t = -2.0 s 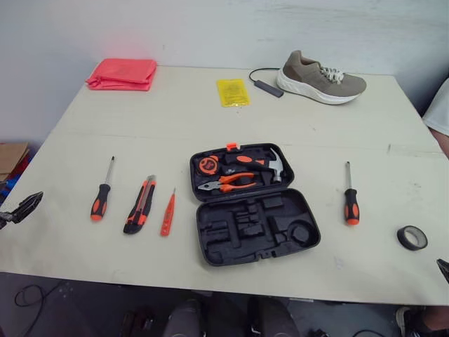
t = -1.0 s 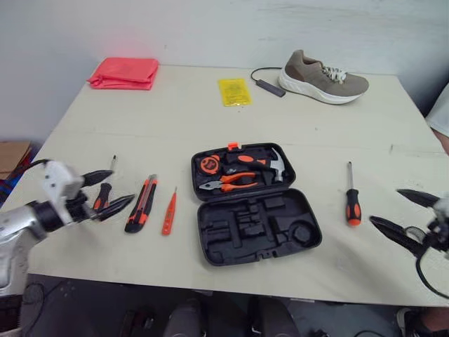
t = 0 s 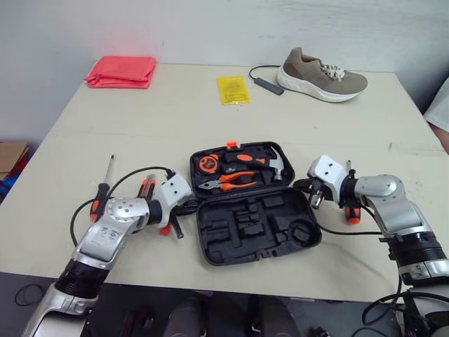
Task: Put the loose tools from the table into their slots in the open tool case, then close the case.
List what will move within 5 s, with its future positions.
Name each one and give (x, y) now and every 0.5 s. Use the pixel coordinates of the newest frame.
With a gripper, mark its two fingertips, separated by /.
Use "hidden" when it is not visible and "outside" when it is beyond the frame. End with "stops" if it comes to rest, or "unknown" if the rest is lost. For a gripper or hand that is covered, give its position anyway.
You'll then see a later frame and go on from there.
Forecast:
black tool case: (251, 205) (256, 213) (261, 219) stops
black and orange Phillips screwdriver: (103, 192) (103, 192) (103, 192) (103, 192) (103, 192) (103, 192) (103, 192) (104, 190) (110, 180) (159, 168) (239, 211)
left gripper: (199, 201)/(201, 205) (207, 199)/(208, 203) (203, 197)/(204, 202) (146, 189)/(153, 200) (89, 182)/(102, 198) (10, 190)/(42, 200) (58, 190)/(90, 200) (91, 203)/(122, 205) (98, 192)/(118, 196) (146, 172)/(149, 185) (219, 205)/(217, 217)
right gripper: (293, 183)/(295, 187) (302, 201)/(302, 205) (319, 216)/(317, 222) (372, 218)/(361, 232) (424, 220)/(405, 242) (437, 228)/(429, 255) (377, 182)/(348, 218) (321, 177)/(299, 220) (319, 182)/(301, 230) (328, 183)/(309, 227) (336, 201)/(318, 244)

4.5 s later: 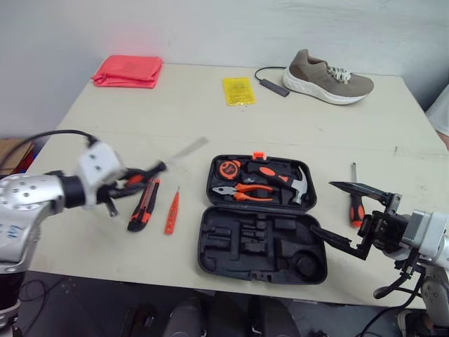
black and orange Phillips screwdriver: (159, 168) (239, 211) (246, 217) (247, 215) (248, 214) (249, 213) (251, 214) (253, 216) (249, 214) (245, 213) (245, 213)
left gripper: (146, 172)/(149, 185) (219, 205)/(217, 217) (233, 213)/(231, 224) (240, 203)/(238, 216) (248, 194)/(245, 207) (254, 192)/(251, 204) (257, 201)/(255, 209) (260, 210)/(259, 214) (144, 197)/(159, 207) (27, 184)/(60, 200) (113, 183)/(130, 209)
right gripper: (328, 183)/(309, 227) (336, 201)/(318, 244) (337, 207)/(317, 249) (337, 210)/(317, 252) (337, 213)/(316, 255) (337, 212)/(315, 253) (335, 206)/(313, 246) (334, 200)/(311, 239) outside outside outside

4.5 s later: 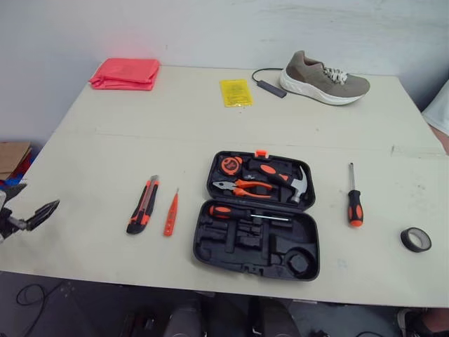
black and orange flathead screwdriver: (351, 197) (351, 197) (351, 197) (351, 197) (355, 197) (304, 199) (277, 215) (269, 226) (274, 227) stops
left gripper: (27, 184)/(60, 200) (113, 183)/(130, 209) (198, 183)/(201, 219) (235, 180)/(232, 222) (236, 184)/(230, 227) (216, 196)/(206, 242) (205, 202)/(195, 246) (201, 204)/(192, 247) (204, 203)/(196, 246) (206, 202)/(199, 244) (207, 203)/(200, 245)
right gripper: outside outside (368, 211)/(348, 216) (363, 206)/(341, 208) (366, 207)/(350, 209) (316, 202)/(306, 215) (290, 213)/(285, 228) (283, 222)/(280, 237) (288, 223)/(285, 238) (291, 221)/(288, 240) (290, 216)/(287, 242)

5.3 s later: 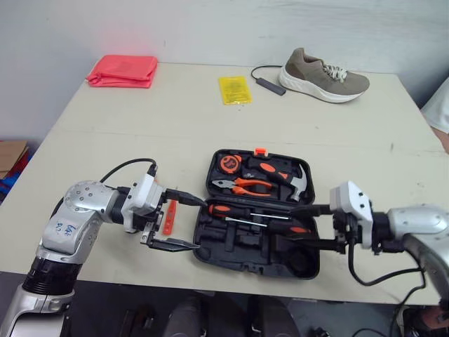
orange voltage tester pen: (169, 214) (169, 214) (169, 214) (169, 214) (169, 214) (169, 214) (169, 214) (169, 214) (170, 213) (192, 208) (213, 209)
left gripper: (208, 205)/(201, 247) (209, 199)/(204, 240) (203, 196)/(200, 236) (142, 183)/(153, 216) (112, 185)/(130, 213) (92, 192)/(116, 216) (152, 214)/(182, 227) (160, 220)/(184, 222) (164, 218)/(179, 217) (185, 207)/(189, 215) (205, 203)/(202, 218)
right gripper: (288, 212)/(285, 239) (267, 219)/(267, 228) (258, 221)/(259, 227) (313, 207)/(306, 225) (349, 203)/(334, 229) (375, 201)/(354, 234) (322, 193)/(307, 235) (322, 188)/(307, 230) (304, 196)/(292, 243) (321, 208)/(308, 253) (333, 218)/(320, 261)

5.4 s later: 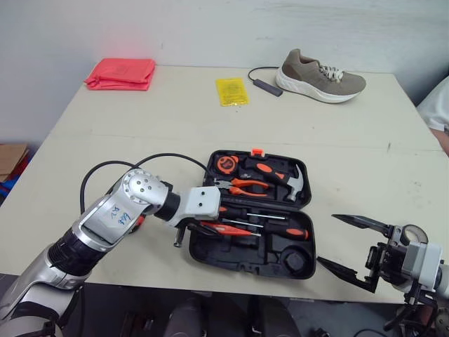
left gripper: (222, 222)/(220, 236) (225, 222)/(224, 235) (225, 221)/(223, 235) (224, 219)/(220, 235) (223, 217)/(219, 234) (232, 221)/(228, 227) (232, 224)/(229, 227) (177, 190)/(182, 209) (48, 199)/(74, 218) (69, 191)/(97, 206) (111, 195)/(135, 203)
right gripper: (331, 215)/(316, 258) (320, 214)/(307, 259) (317, 210)/(302, 255) (315, 208)/(300, 253) (314, 209)/(299, 254) (314, 210)/(299, 255) (319, 216)/(306, 260) (395, 232)/(371, 269) outside (384, 196)/(356, 230) (349, 195)/(327, 234)

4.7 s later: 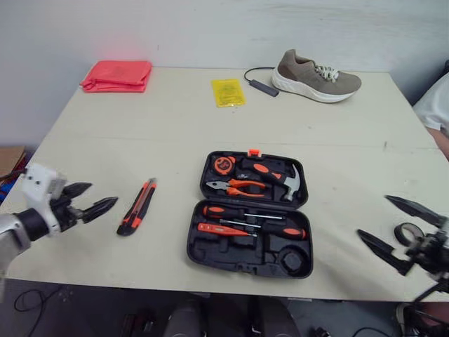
black and orange utility knife: (141, 206) (141, 206) (151, 201) (163, 194) (236, 243) (236, 252) stops
left gripper: (92, 184)/(119, 197) (124, 202)/(147, 206) (144, 198)/(160, 207) (161, 188)/(169, 205) (229, 237)/(227, 253) (229, 246)/(229, 262) (232, 246)/(230, 261) (257, 223)/(248, 262) (250, 244)/(247, 258) (249, 252)/(248, 257) (191, 218)/(195, 239)
right gripper: (384, 196)/(356, 230) (326, 195)/(308, 237) (321, 202)/(306, 246) (330, 212)/(316, 256) (334, 232)/(322, 277) (339, 236)/(323, 281) (341, 239)/(326, 284) (345, 243)/(329, 286) (346, 239)/(328, 281) (345, 234)/(325, 275) outside

